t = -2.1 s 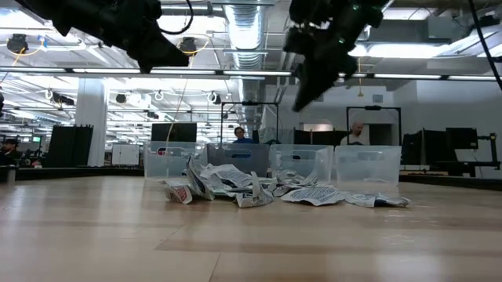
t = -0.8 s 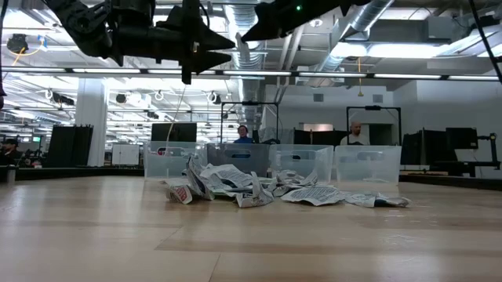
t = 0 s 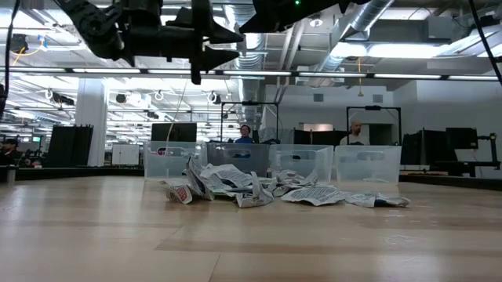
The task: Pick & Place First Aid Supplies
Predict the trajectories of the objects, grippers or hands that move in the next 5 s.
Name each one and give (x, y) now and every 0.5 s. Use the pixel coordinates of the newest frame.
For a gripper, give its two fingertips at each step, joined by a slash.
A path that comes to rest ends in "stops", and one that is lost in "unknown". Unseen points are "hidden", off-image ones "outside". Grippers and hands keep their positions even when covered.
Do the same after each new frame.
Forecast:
small white first aid packet: (241, 42) (237, 41) (231, 43) (209, 65) (191, 121) (187, 150) (179, 170) (179, 170) (179, 170) (179, 170) hidden
robot's left gripper: (240, 54)/(243, 40) (245, 56)/(249, 46) (240, 49)/(240, 49) (209, 81)/(210, 81) (197, 127)/(198, 126) (195, 127)/(199, 126) (204, 99)/(208, 97) (198, 98)/(198, 94) (180, 133)/(177, 128) (180, 169)/(177, 167) (184, 184)/(180, 182)
robot's right gripper: (240, 30)/(240, 30) (238, 27)/(238, 27) (239, 33)/(241, 33) (248, 58)/(253, 59) (257, 71)/(261, 72) (261, 77)/(264, 77) (261, 78)/(263, 80) (269, 87)/(270, 88) (274, 91)/(274, 91) stops

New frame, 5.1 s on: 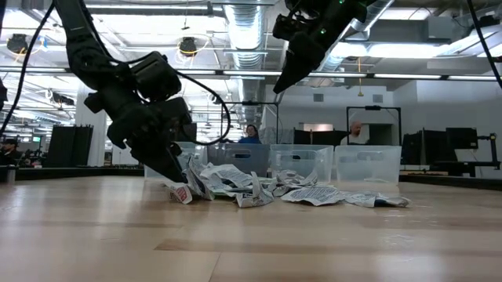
white packet with red print: (182, 184) (190, 172) (198, 159) (205, 147) (207, 140) (210, 135) (218, 121) (227, 107) (229, 103) (228, 103) (246, 103)
robot's left gripper: (184, 185)/(180, 183) (181, 185)/(181, 185) (191, 158)/(191, 158) (197, 139)/(197, 139) (198, 133)/(198, 133) (199, 132)/(199, 132) (210, 117)/(210, 117) (219, 100)/(219, 100) (219, 99)/(219, 99) (222, 95)/(222, 94) (223, 83)/(224, 77)
robot's right gripper: (275, 91)/(275, 92) (275, 92)/(275, 92) (275, 91)/(275, 92) (272, 87)/(271, 89) (261, 89)/(261, 94) (242, 96)/(241, 108) (237, 105)/(238, 116) (233, 102)/(235, 113) (227, 98)/(229, 106) (229, 103)/(229, 103) (252, 103)/(252, 103)

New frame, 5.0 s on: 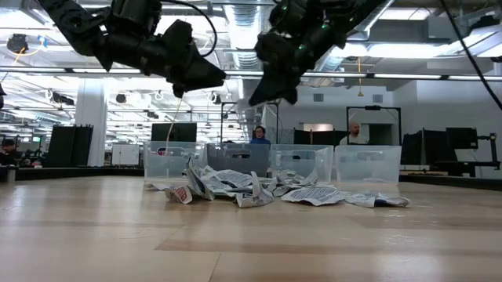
white packet with red print: (246, 103) (323, 92) (344, 114) (350, 152) (353, 175) stops
robot's left gripper: (223, 83)/(224, 77) (211, 87)/(213, 81) (211, 88)/(213, 83) (210, 88)/(213, 83) (206, 97)/(209, 92) (196, 115)/(198, 110) (194, 117)/(195, 112) (193, 118)/(195, 113) (192, 118)/(193, 113) (192, 118)/(193, 113) (190, 78)/(190, 72)
robot's right gripper: (252, 103)/(252, 103) (328, 93)/(328, 93) (340, 114)/(342, 114) (341, 119)/(346, 118) (325, 70)/(327, 70) (309, 66)/(308, 69) (301, 93)/(300, 97) (290, 152)/(289, 153) (281, 172)/(281, 174) (292, 120)/(293, 121) (307, 62)/(306, 64)

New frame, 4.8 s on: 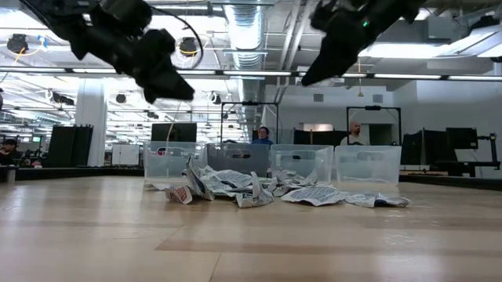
crumpled white printed packet: (289, 177) (289, 177) (289, 177) (289, 177) (289, 177) (273, 174) (274, 160) (282, 117) (312, 94) (343, 113) (351, 153)
robot's left gripper: (192, 97)/(193, 92) (189, 78)/(190, 72) (188, 85)/(189, 78) stops
robot's right gripper: (304, 80)/(303, 82) (299, 85)/(299, 87) (285, 157)/(284, 156) (277, 169)/(277, 168) (278, 172)/(279, 172) (281, 191)/(282, 190) (280, 172)/(280, 172) (281, 114)/(281, 114) (328, 86)/(328, 86) (351, 113)/(351, 113) (353, 120)/(353, 120)

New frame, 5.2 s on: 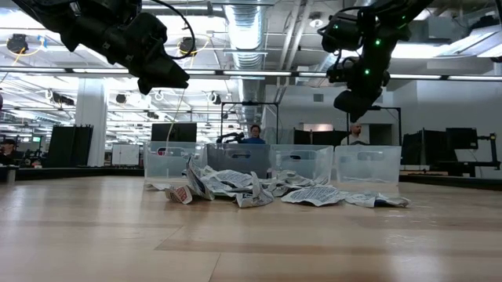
robot's left gripper: (187, 86)/(188, 80) (187, 86)/(188, 79) (187, 86)/(187, 79) (182, 96)/(182, 89) stops
robot's right gripper: (353, 122)/(354, 120) (342, 118)/(343, 115) (331, 108)/(327, 108) (332, 157)/(325, 156) (328, 167)/(320, 165) (330, 183)/(322, 180) (326, 176)/(326, 176) (297, 119)/(296, 119) (291, 99)/(291, 99) (279, 124)/(278, 123) (279, 155)/(274, 152)

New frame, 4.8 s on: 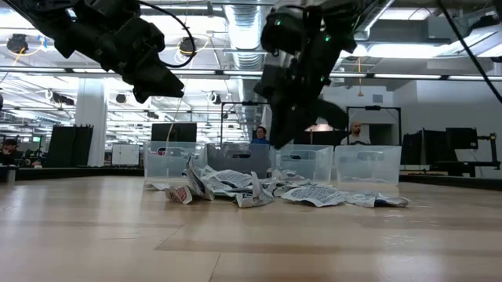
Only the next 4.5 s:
small white printed sachet: (272, 180) (272, 180) (272, 180) (272, 180) (272, 180) (272, 180) (270, 171) (264, 139) (277, 115) (292, 147)
robot's right gripper: (277, 149)/(272, 146) (280, 166)/(274, 163) (281, 175)/(276, 172) (272, 168)/(269, 166) (278, 174)/(267, 167) (279, 175)/(272, 170) (280, 174)/(280, 174) (255, 126)/(255, 126) (291, 114)/(291, 114) (297, 122)/(295, 120)

